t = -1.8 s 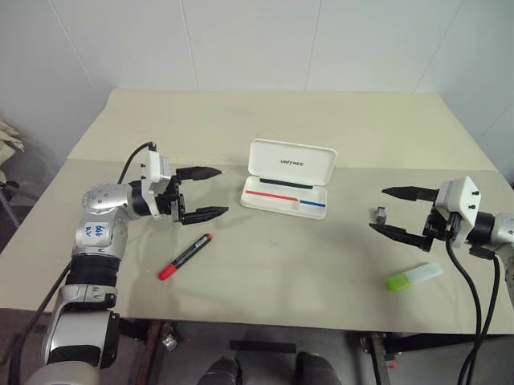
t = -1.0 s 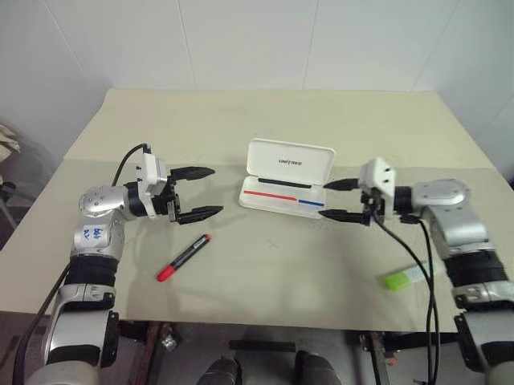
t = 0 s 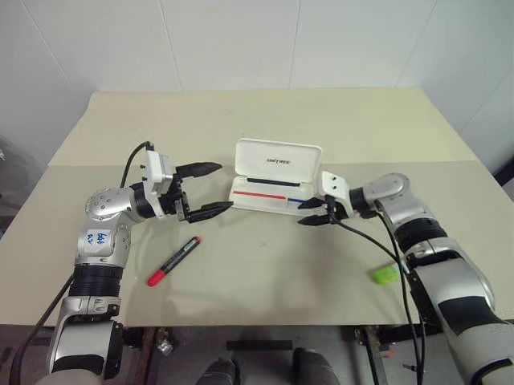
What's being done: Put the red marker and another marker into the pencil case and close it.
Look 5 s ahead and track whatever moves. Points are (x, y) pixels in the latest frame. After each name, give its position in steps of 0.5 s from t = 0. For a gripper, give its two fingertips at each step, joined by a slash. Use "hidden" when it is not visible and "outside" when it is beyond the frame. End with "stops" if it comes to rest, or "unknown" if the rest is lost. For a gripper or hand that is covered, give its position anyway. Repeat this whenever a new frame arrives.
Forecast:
white pencil case: (276, 177) (283, 184) (289, 190) (295, 205) (292, 217) stops
red and black marker: (173, 261) (172, 261) (171, 261) (170, 260) (169, 260) (169, 260) (169, 260) (169, 260) (169, 256) (172, 253) (190, 240)
green highlighter: (401, 270) (400, 269) (399, 267) (396, 266) stops
left gripper: (222, 166)/(234, 203) (220, 166)/(231, 203) (217, 166)/(229, 204) (218, 172)/(229, 208) (222, 176)/(233, 212) (220, 177)/(232, 213) (192, 199)/(204, 233) (166, 240)/(186, 269) (166, 246)/(177, 261) (170, 249)/(176, 255) (188, 237)/(192, 243)
right gripper: (297, 208)/(297, 222) (307, 215)/(306, 226) (317, 222)/(315, 230) (324, 237)/(323, 244) (321, 249)/(321, 256) (311, 247)/(313, 257) (326, 221)/(327, 248) (361, 199)/(357, 236) (352, 205)/(349, 244) (340, 205)/(338, 247) (331, 204)/(330, 247)

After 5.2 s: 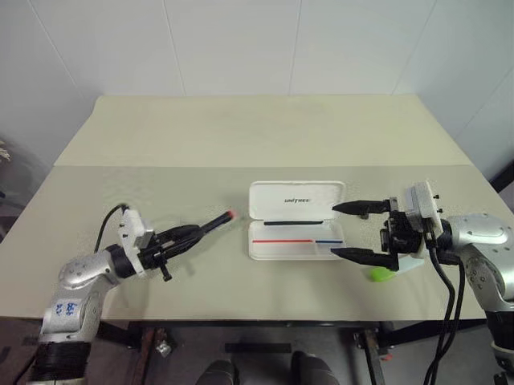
white pencil case: (297, 221) (297, 221) (297, 221) (297, 221) (297, 221) (294, 221) (291, 221) (289, 221) (286, 220) stops
red and black marker: (204, 229) (250, 229) (284, 229) (290, 233) (291, 233) (288, 232) (286, 232) (283, 232) (280, 232) stops
green highlighter: (398, 267) (398, 267) (398, 267) (398, 267) (398, 267) (394, 266) (391, 265) (388, 263) (384, 263) stops
small gray pencil sharpener: (364, 210) (364, 210) (364, 210) (364, 210) (364, 210) (360, 210) (358, 209) (355, 208) (351, 207) (349, 206) (347, 205)
left gripper: (200, 227)/(204, 233) (244, 223)/(247, 233) (282, 224)/(284, 233) (292, 222)/(293, 237) (299, 207)/(304, 239) (275, 213)/(280, 249) (248, 218)/(254, 255) (221, 223)/(229, 261) (209, 224)/(219, 262) (205, 223)/(216, 262) (202, 223)/(213, 262)
right gripper: (332, 209)/(330, 250) (371, 216)/(361, 250) (370, 217)/(358, 253) (371, 215)/(357, 252) (370, 213)/(355, 249) (372, 218)/(362, 252) (376, 224)/(373, 258) (380, 230)/(384, 264) (375, 235)/(382, 265) (373, 245)/(378, 268) (371, 254)/(375, 271)

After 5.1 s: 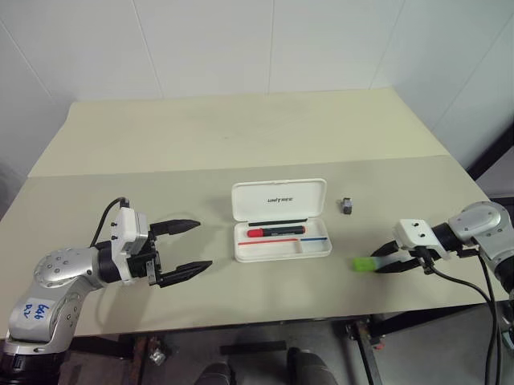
green highlighter: (381, 262) (367, 251) (350, 238) (320, 238) (294, 240) (268, 241) (267, 245) (266, 248) stops
left gripper: (201, 223)/(213, 262) (204, 222)/(214, 261) (208, 222)/(214, 260) (206, 223)/(213, 261) (205, 224)/(213, 261) (204, 225)/(212, 262) (204, 225)/(212, 261) (205, 223)/(214, 259) (215, 216)/(222, 253) (227, 212)/(232, 249) (232, 210)/(237, 247)
right gripper: (371, 256)/(374, 271) (357, 244)/(359, 260) (341, 229)/(341, 246) (311, 228)/(310, 246) (285, 230)/(285, 248) (260, 233)/(261, 251) (254, 229)/(257, 256) (259, 221)/(263, 256) (315, 202)/(307, 232) (360, 197)/(337, 213) (362, 202)/(337, 209)

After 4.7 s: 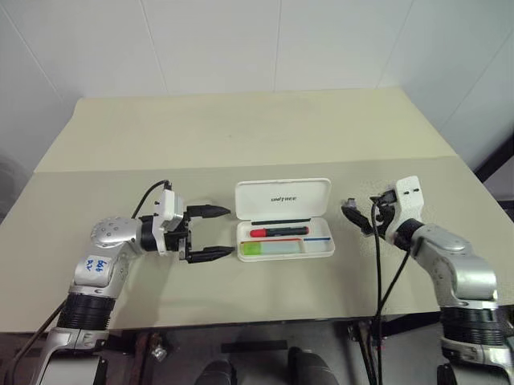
small gray pencil sharpener: (352, 206) (350, 206) (371, 200) (364, 215) (335, 237) (321, 244) stops
left gripper: (231, 212)/(235, 249) (232, 209)/(238, 245) (232, 208)/(238, 244) (231, 209)/(238, 245) (231, 214)/(238, 251) (229, 216)/(236, 253) (227, 215)/(234, 252) (223, 214)/(230, 246) (215, 213)/(219, 232) (210, 216)/(210, 218) (228, 203)/(227, 206)
right gripper: (370, 198)/(341, 207) (356, 205)/(333, 210) (376, 198)/(363, 202) (366, 212)/(360, 219) (335, 233)/(332, 243) (320, 238)/(318, 251) (316, 237)/(317, 252) (318, 227)/(320, 252) (335, 212)/(333, 244) (349, 199)/(342, 237) (346, 199)/(339, 237)

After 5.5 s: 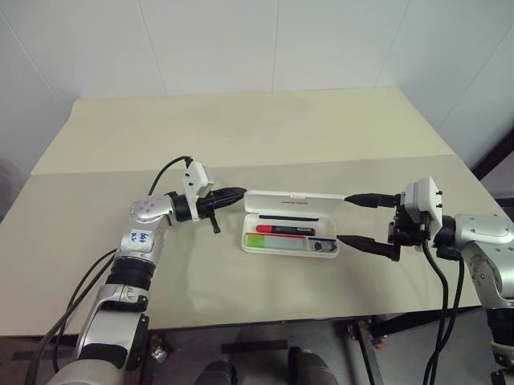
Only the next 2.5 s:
white pencil case: (292, 224) (292, 233) stops
left gripper: (247, 189)/(244, 194) (259, 222)/(259, 225) (266, 231)/(266, 234) (274, 235)/(274, 238) (239, 213)/(244, 230) (203, 189)/(213, 221)
right gripper: (344, 199)/(337, 237) (348, 201)/(340, 238) (347, 201)/(338, 238) (342, 200)/(332, 237) (349, 197)/(339, 233) (360, 193)/(350, 228)

